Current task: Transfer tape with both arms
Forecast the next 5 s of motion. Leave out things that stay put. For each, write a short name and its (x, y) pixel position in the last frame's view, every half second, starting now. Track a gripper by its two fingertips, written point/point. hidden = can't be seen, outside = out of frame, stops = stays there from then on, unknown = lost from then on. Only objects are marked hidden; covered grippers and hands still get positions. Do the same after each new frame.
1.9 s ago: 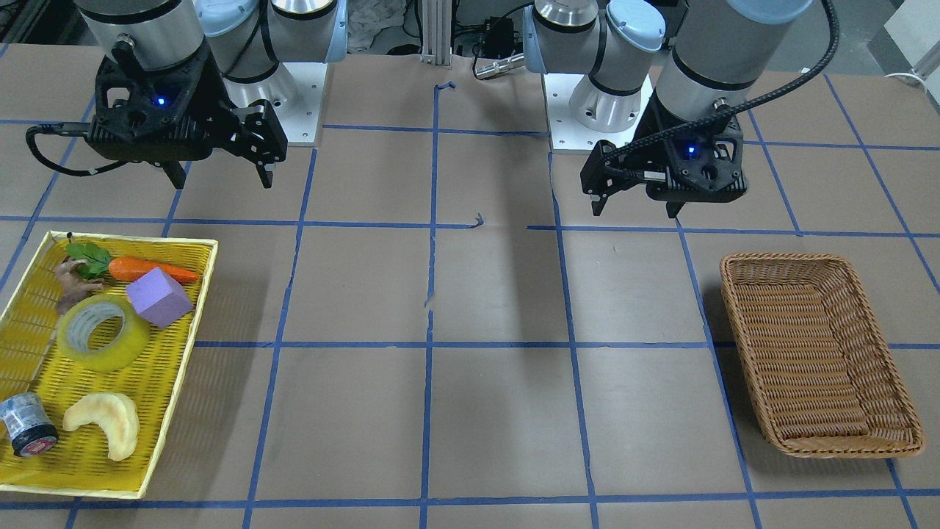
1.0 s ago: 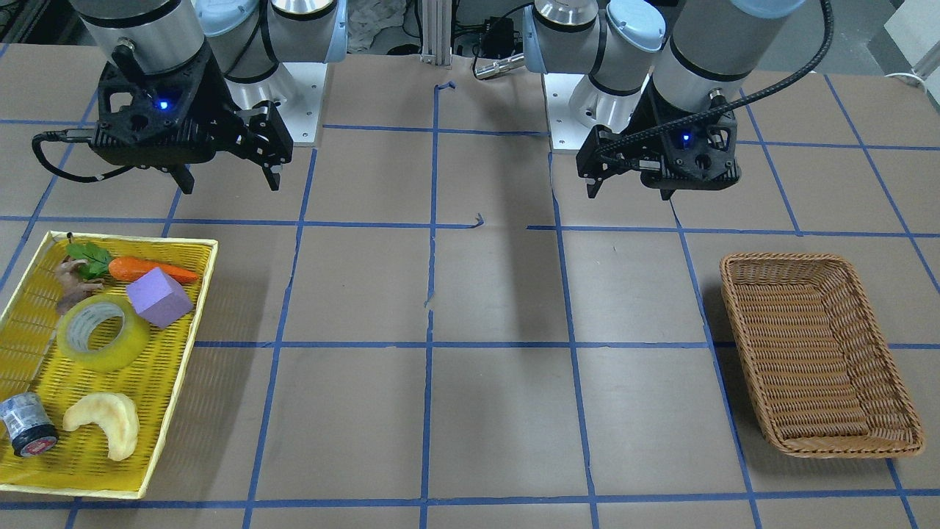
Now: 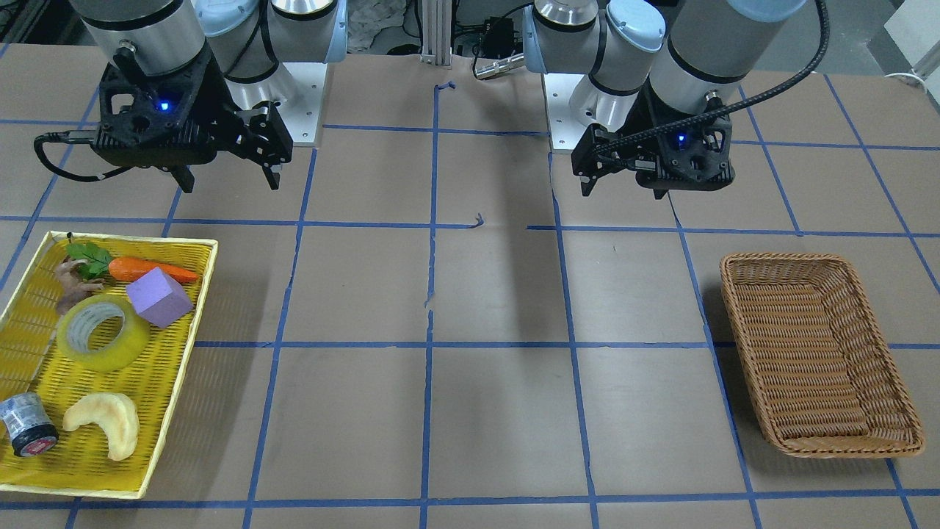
yellow tape roll: (101, 332) (101, 332) (101, 332) (101, 332) (101, 332) (101, 332) (94, 332) (86, 332) (80, 339) (106, 365) (281, 384)
robot's right gripper: (274, 185)/(196, 188) (272, 187)/(195, 189) (273, 193)/(196, 196) (201, 235)/(122, 244) (103, 287)/(30, 309) (79, 326)/(19, 351) (96, 328)/(49, 349) (82, 334)/(68, 340) (34, 345)/(19, 350) (66, 369)/(48, 373) (253, 384)/(238, 386)

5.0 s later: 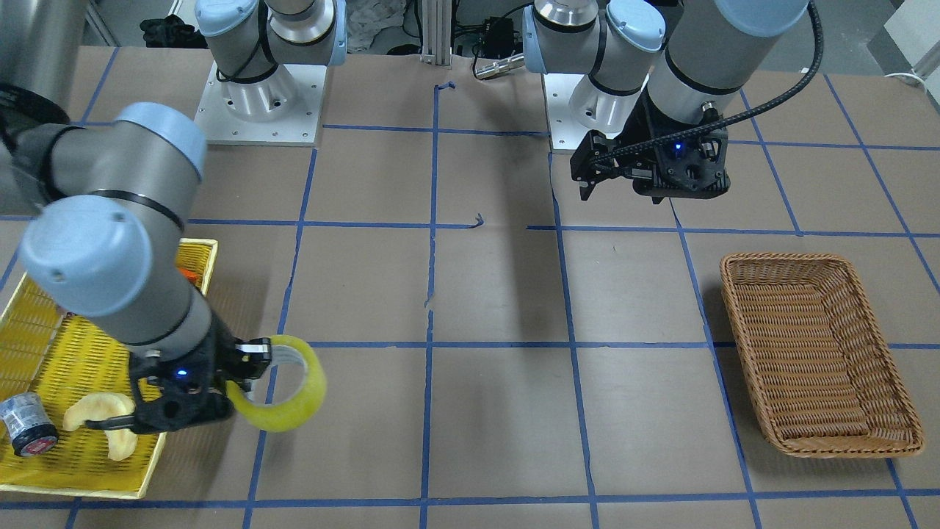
yellow tape roll: (278, 384) (351, 399) (421, 413) (427, 412) (433, 411) stops
robot's left gripper: (650, 199)/(585, 197) (652, 200)/(587, 198) (653, 201)/(588, 199) (653, 201)/(588, 199) (652, 205)/(587, 203) (624, 249)/(558, 246) (548, 309)/(483, 306) (515, 376)/(454, 374) (504, 401)/(448, 400) (489, 400)/(434, 399) (474, 403)/(444, 401)
robot's right gripper: (245, 383)/(229, 386) (360, 413)/(346, 416) (397, 411)/(383, 414) (413, 407)/(394, 411) (413, 370)/(349, 383) (304, 260)/(228, 266) (267, 189)/(188, 191) stops

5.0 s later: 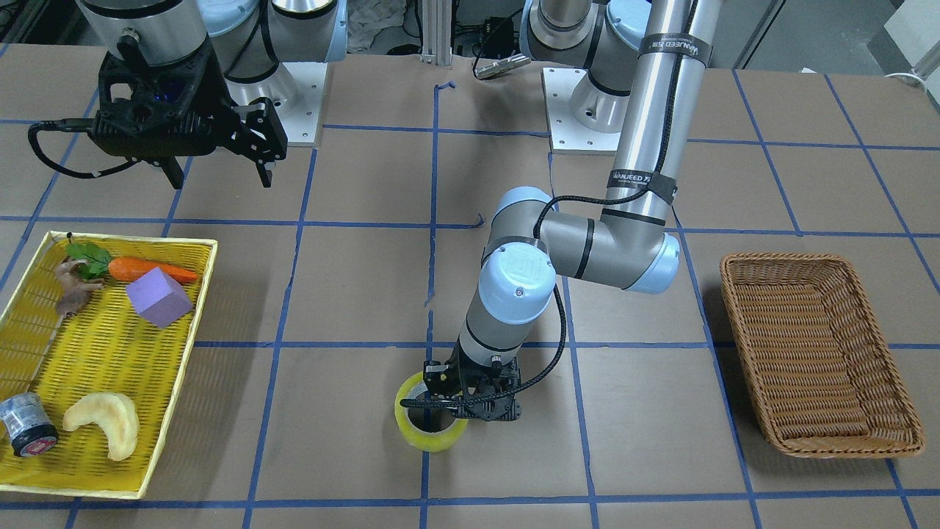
yellow tape roll: (433, 411) (477, 404) (526, 394) (650, 359) (774, 324) (819, 314) (806, 323) (793, 332) stops
robot's left gripper: (476, 403)/(443, 401) (472, 403)/(458, 402) (568, 399)/(554, 397) (744, 362)/(729, 360) (867, 315)/(853, 313) (836, 325)/(824, 324) (847, 340)/(823, 338) (892, 341)/(834, 340) (807, 317)/(749, 320) (721, 257)/(661, 262) (676, 218)/(609, 218)

